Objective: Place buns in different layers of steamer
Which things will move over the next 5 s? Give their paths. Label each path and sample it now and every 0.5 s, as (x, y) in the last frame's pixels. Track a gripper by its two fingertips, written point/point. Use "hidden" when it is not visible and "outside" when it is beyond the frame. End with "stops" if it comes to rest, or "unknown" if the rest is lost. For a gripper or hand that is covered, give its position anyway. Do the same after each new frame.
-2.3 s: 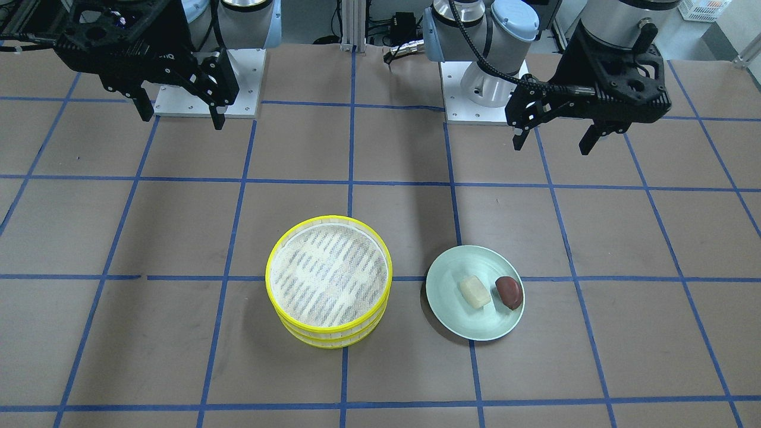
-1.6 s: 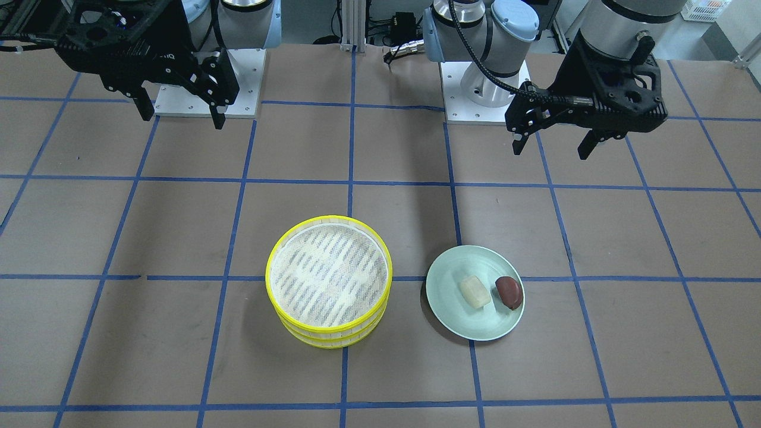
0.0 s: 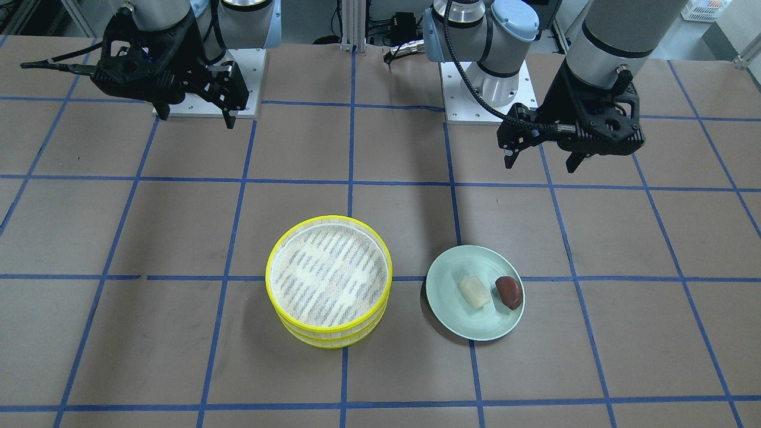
robot's left gripper: (566, 170)/(510, 166) (566, 171)/(510, 168) (568, 171)/(511, 168) (572, 174)/(516, 172) (568, 206)/(514, 208) (556, 255)/(506, 262) (528, 284)/(483, 291) (509, 290)/(469, 300) (497, 293)/(458, 305) (488, 293)/(449, 304) (485, 294)/(456, 302)
robot's right gripper: (229, 125)/(168, 117) (213, 93)/(149, 82) (196, 56)/(130, 44) (194, 68)/(127, 55) (215, 101)/(151, 93) (230, 144)/(167, 143) (231, 178)/(171, 176) (266, 240)/(212, 233) (277, 252)/(230, 246) (279, 270)/(239, 263) (274, 272)/(254, 268)

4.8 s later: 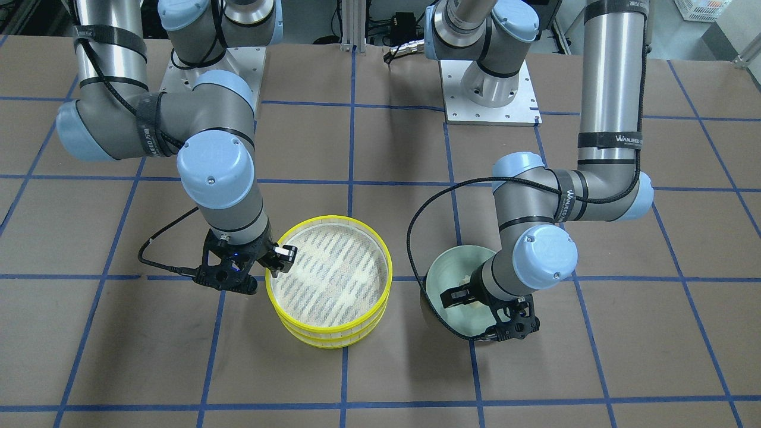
yellow-rimmed steamer tier: (329, 277) (320, 258) (310, 238) (284, 193) (252, 140) (231, 112) (226, 111) (227, 109) (227, 118) (241, 156) (302, 229)
white bun: hidden hidden (493, 302) hidden hidden hidden hidden (334, 331) (313, 321) (297, 296) hidden
robot's left gripper: (485, 293)/(450, 302) (489, 299)/(477, 302) (494, 299)/(490, 300) (457, 294)/(454, 295) (390, 292)/(387, 293) (340, 282)/(337, 282) (348, 281)/(316, 280) (369, 284)/(322, 282) (398, 289)/(351, 292) (483, 300)/(434, 303) (529, 289)/(480, 290)
robot's right gripper: (279, 273)/(246, 266) (266, 269)/(262, 268) (255, 240)/(250, 239) (204, 165)/(199, 164) (177, 111)/(171, 110) (151, 107)/(145, 106) (150, 105)/(145, 105) (151, 103)/(146, 103) (150, 104)/(145, 104) (154, 153)/(148, 153) (235, 240)/(230, 239)

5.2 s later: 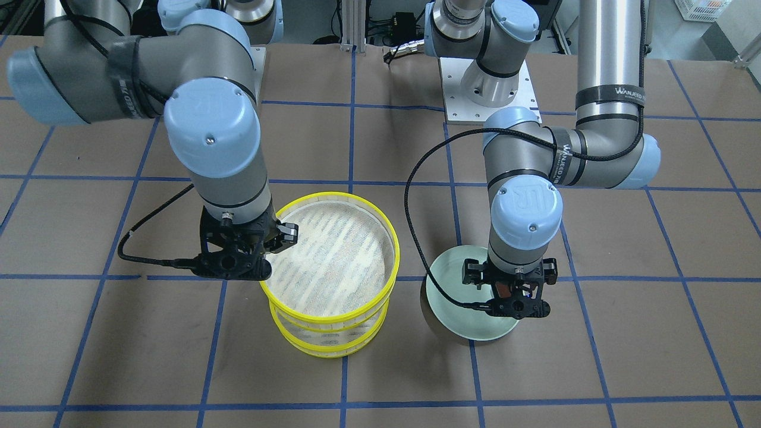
yellow-rimmed steamer tier: (329, 262) (331, 280) (330, 288) (328, 287) (325, 284) stops
brown bun: (509, 291) (509, 291) (509, 291) hidden hidden hidden hidden hidden (514, 292) (501, 279) (469, 274)
robot's left gripper: (530, 285)/(481, 285) (526, 282)/(480, 280) (531, 284)/(486, 283) (529, 287)/(485, 285) (527, 288)/(484, 287) (519, 291)/(501, 291) (523, 296)/(515, 296) (526, 298)/(522, 298) (511, 288)/(507, 288) (509, 274)/(504, 275) (501, 266)/(496, 266)
robot's right gripper: (261, 255)/(256, 255) (267, 276)/(263, 276) (266, 285)/(261, 285) (265, 285)/(261, 285) (266, 281)/(261, 281) (265, 276)/(261, 275) (267, 276)/(262, 276) (268, 279)/(263, 279) (268, 278)/(264, 278) (267, 277)/(263, 276) (272, 259)/(241, 258)

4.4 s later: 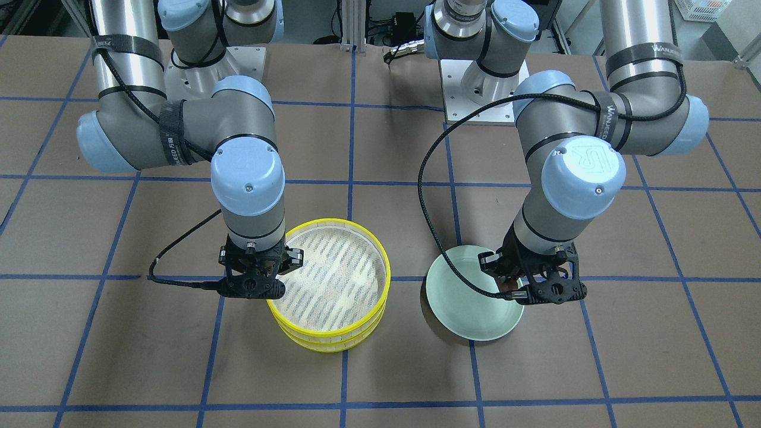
brown bun: (509, 281) (477, 276) (445, 271) (412, 266) (385, 259) (358, 251) (330, 244) (326, 239) stops
robot's left gripper: (509, 279)/(504, 279) (504, 268)/(499, 268) (482, 260)/(477, 261) (418, 259)/(413, 259) (353, 261)/(348, 261) (341, 268)/(314, 264) (365, 264)/(314, 255) (437, 257)/(383, 251) (523, 217)/(465, 216) (553, 172)/(494, 174) (602, 152)/(541, 158)
robot's right gripper: (268, 277)/(264, 277) (273, 270)/(249, 269) (263, 198)/(204, 195) (236, 129)/(171, 125) (214, 116)/(150, 111) (195, 118)/(130, 112) (192, 121)/(127, 114) (189, 115)/(124, 109) (182, 114)/(115, 106) (178, 123)/(110, 113) (175, 140)/(110, 128)

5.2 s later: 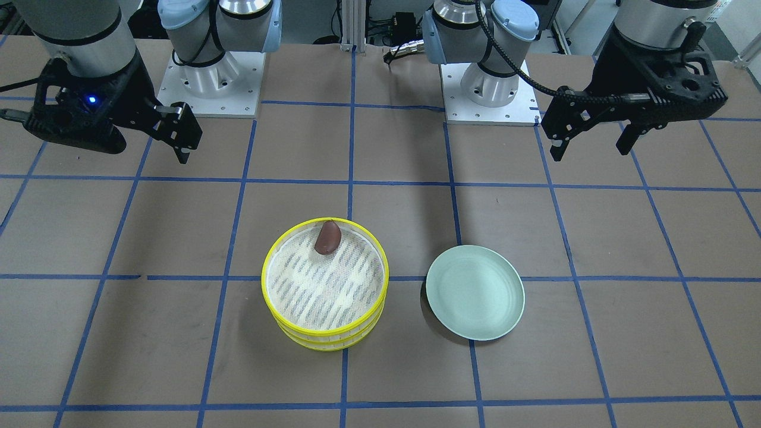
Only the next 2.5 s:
robot's left gripper: (616, 153)/(556, 159) (578, 159)/(518, 159) (560, 159)/(500, 157) stops
robot's right gripper: (184, 160)/(120, 148) (258, 224)/(201, 213) (303, 237)/(253, 223) (287, 236)/(235, 224) (249, 152)/(186, 145) (212, 110)/(145, 105)

